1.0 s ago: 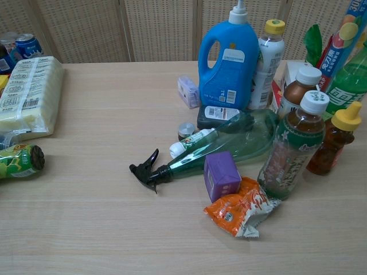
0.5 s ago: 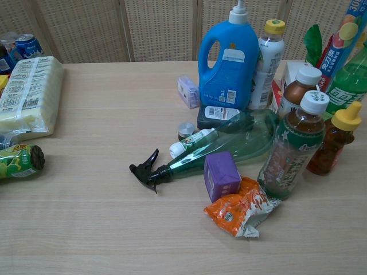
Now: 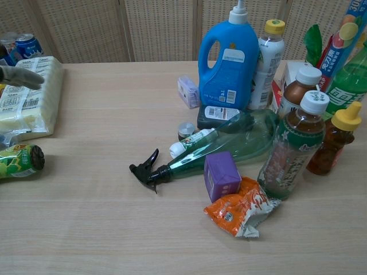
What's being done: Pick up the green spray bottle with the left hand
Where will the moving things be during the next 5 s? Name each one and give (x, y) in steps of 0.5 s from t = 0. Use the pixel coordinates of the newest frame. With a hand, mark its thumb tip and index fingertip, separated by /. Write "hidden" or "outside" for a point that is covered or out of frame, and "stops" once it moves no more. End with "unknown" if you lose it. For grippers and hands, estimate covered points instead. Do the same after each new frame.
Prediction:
green spray bottle: (217, 146) (217, 146) (220, 146) (214, 149) (209, 151) (209, 151) (210, 150) stops
left five-fingered robot hand: (0, 140)/(44, 81) (118, 189)/(156, 131) (148, 190)/(177, 138) (162, 173)/(179, 128) (157, 148)/(170, 102) (161, 182)/(188, 125) (165, 224)/(197, 164) (142, 202)/(167, 149) (119, 171)/(139, 122) (149, 178)/(166, 127) (171, 187)/(181, 139)

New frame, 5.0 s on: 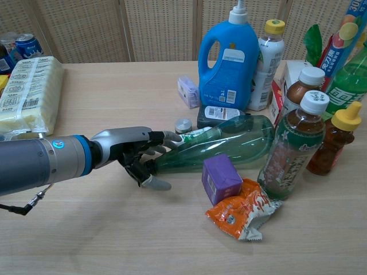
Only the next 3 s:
green spray bottle: (210, 147) (211, 150) (211, 150) (212, 150) (211, 145) (193, 105) (175, 43)
small white bottle with green label: (195, 139) (204, 136) (204, 136) (206, 135) (205, 134) (199, 132) (199, 133)
small dark jar with silver lid: (183, 128) (183, 127) (183, 125) (183, 125) (183, 123) (182, 120) (181, 119)
left five-fingered robot hand: (171, 187)/(181, 139) (183, 182)/(190, 135) (175, 179)/(189, 132) (179, 182)/(192, 139) (180, 171)/(190, 140) (161, 135)/(167, 103) (142, 82)/(144, 42)

